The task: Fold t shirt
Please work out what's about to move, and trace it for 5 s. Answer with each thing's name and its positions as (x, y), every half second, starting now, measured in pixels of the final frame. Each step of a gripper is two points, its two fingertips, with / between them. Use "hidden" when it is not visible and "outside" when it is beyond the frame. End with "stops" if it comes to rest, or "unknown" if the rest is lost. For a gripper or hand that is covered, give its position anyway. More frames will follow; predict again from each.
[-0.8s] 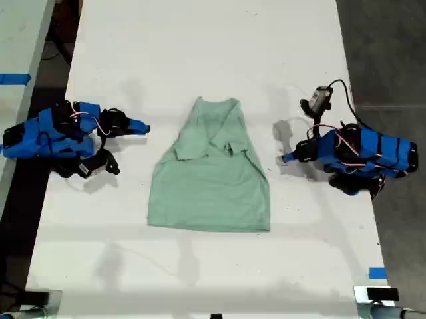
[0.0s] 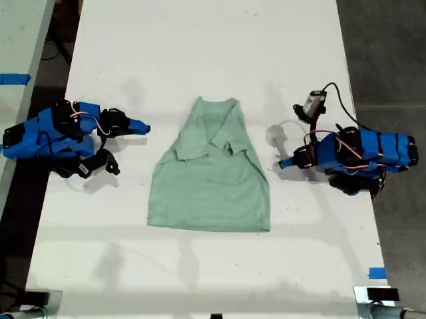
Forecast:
green t-shirt: (212, 178) (213, 178) (215, 178) (224, 179) (220, 176) stops
robot's right gripper: (283, 164)/(283, 164) (280, 186)/(268, 187) (272, 190)/(270, 190) (260, 176)/(259, 176) (248, 175)/(227, 180) (287, 162)/(286, 162) stops

